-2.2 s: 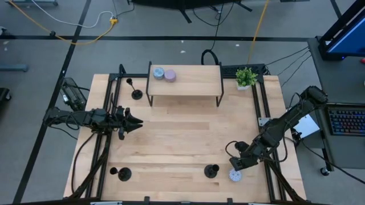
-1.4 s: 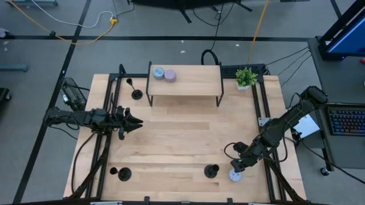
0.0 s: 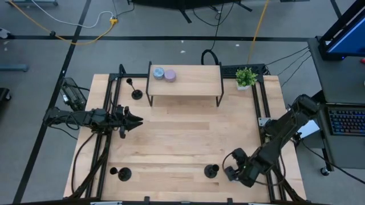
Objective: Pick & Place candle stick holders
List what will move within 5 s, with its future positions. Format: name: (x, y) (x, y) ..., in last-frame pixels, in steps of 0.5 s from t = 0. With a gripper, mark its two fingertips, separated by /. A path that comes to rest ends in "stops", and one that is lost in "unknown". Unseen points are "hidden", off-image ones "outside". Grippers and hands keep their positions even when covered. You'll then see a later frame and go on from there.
pale blue patterned candle tin: (235, 175) (235, 175) (235, 175) (235, 174) (235, 174) (235, 173) (238, 168) (244, 153) (237, 133) (216, 113) (195, 94)
robot's left gripper: (143, 120)/(143, 123) (143, 120)/(143, 123) (143, 120)/(143, 123) (143, 120)/(143, 123) (143, 120)/(143, 123) (143, 120)/(143, 123) (143, 120)/(143, 123) (143, 120)/(143, 123) (143, 118)/(142, 121) (141, 112)/(140, 115) (140, 107)/(139, 110)
robot's right gripper: (229, 176)/(239, 171) (228, 175)/(239, 170) (229, 175)/(240, 169) (229, 177)/(239, 170) (232, 180)/(241, 171) (235, 180)/(242, 172) (239, 173)/(247, 166) (244, 154)/(253, 148) (236, 138)/(244, 131) (209, 120)/(213, 113) (189, 96)/(194, 89)

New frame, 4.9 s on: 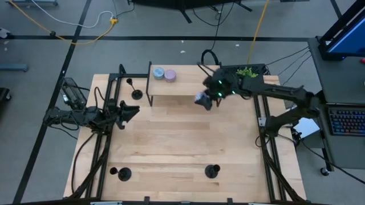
pale blue patterned candle tin: (200, 98) (181, 83) (180, 82) (180, 82) (179, 84) (179, 85) (180, 85) (173, 87) (168, 88) stops
robot's left gripper: (140, 107)/(139, 110) (139, 105)/(139, 108) (138, 103)/(139, 106) (138, 103)/(139, 105) (138, 103)/(138, 105) (138, 102)/(138, 104) (138, 102)/(138, 104) (138, 102)/(139, 105) (137, 101)/(138, 103) (150, 103)/(152, 106) (169, 100)/(171, 103)
robot's right gripper: (194, 101)/(198, 94) (173, 86)/(178, 78) (177, 86)/(181, 78) (177, 86)/(182, 77) (173, 87)/(178, 76) (177, 80)/(183, 69) (188, 83)/(189, 82) (179, 84)/(179, 84) (179, 88)/(179, 88) (183, 78)/(183, 78) (208, 80)/(208, 80)

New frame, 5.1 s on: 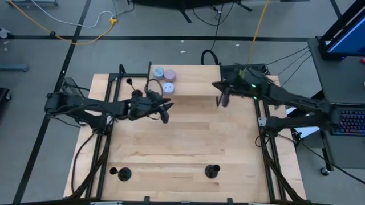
pale blue patterned candle tin: (168, 88) (169, 88) (163, 84) (161, 83) stops
robot's left gripper: (171, 99)/(174, 103) (175, 94)/(178, 97) (167, 88)/(171, 90) (172, 92)/(175, 94) (145, 85)/(149, 87) (130, 73)/(134, 74) (125, 75)/(130, 76) (123, 75)/(130, 77) (121, 78)/(129, 80) (124, 81)/(132, 83) (128, 83)/(129, 84)
robot's right gripper: (213, 83)/(213, 83) (223, 87)/(223, 87) (223, 87)/(223, 87) (223, 90)/(223, 90) stops

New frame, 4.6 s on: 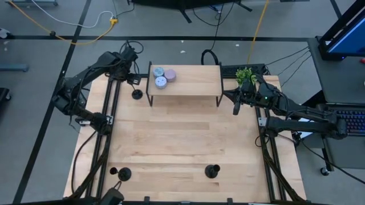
black candlestick holder: (134, 89) (134, 89) (120, 102) (140, 120) (173, 130) (191, 128) (200, 118) (202, 114) (201, 112) (202, 109) (203, 104)
robot's left gripper: (125, 81)/(131, 83) (127, 85)/(128, 85) (118, 98)/(118, 98) (131, 115)/(131, 115) (165, 126)/(165, 126) (192, 119)/(192, 119) (195, 109)/(195, 109) (194, 106)/(194, 106) (193, 106)/(193, 106) (193, 105)/(193, 105) (185, 101)/(190, 106)
robot's right gripper: (223, 91)/(223, 91) (223, 91)/(223, 91) (223, 91)/(223, 91) (223, 91)/(223, 91) (221, 97)/(221, 97) (216, 106)/(216, 104) (206, 113)/(205, 106) (195, 112)/(194, 104) (194, 110)/(194, 107) (195, 107)/(195, 107) (198, 100)/(198, 100)

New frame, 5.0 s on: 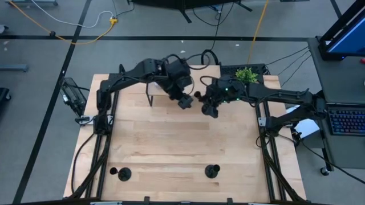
black candlestick holder: (203, 104) (206, 89) (209, 74) (211, 62) stops
robot's left gripper: (185, 101)/(190, 106) (172, 91)/(177, 97) (170, 96)/(175, 101) (170, 98)/(175, 104) (171, 97)/(176, 103) (171, 98)/(176, 103) (171, 100)/(176, 105) (172, 110)/(177, 116) (165, 133)/(172, 138) (150, 165)/(156, 170) (124, 191)/(132, 195)
robot's right gripper: (198, 100)/(198, 100) (205, 63)/(206, 63) (207, 57)/(207, 57) (209, 55)/(210, 55) (208, 58)/(209, 58) (207, 62)/(212, 58) (215, 66)/(223, 59) (225, 87)/(229, 81) (228, 94)/(228, 94) stops

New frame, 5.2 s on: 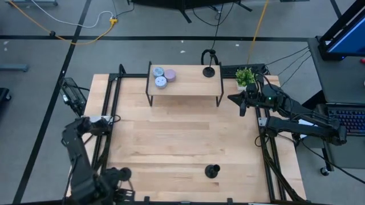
black candlestick holder: (121, 173) (121, 173) (121, 173) (121, 173) (122, 173) (126, 174) (139, 166) (161, 143) (185, 126) (187, 125) (186, 129)
robot's left gripper: (111, 196)/(120, 198) (108, 187)/(116, 189) (109, 182)/(116, 185) (112, 177)/(119, 180) (116, 172)/(122, 175) (125, 170)/(125, 170) (136, 162)/(136, 162) (161, 138)/(161, 138) (185, 117)/(185, 117) (186, 118)/(186, 118) (186, 121)/(186, 121)
robot's right gripper: (228, 96)/(228, 96) (228, 96)/(228, 96) (228, 96)/(228, 96) (228, 93)/(228, 93) (228, 92)/(228, 92) (228, 92)/(228, 92) (228, 92)/(228, 92) (224, 97)/(224, 97) (218, 114)/(217, 113) (200, 118)/(197, 113) (188, 119)/(184, 111)

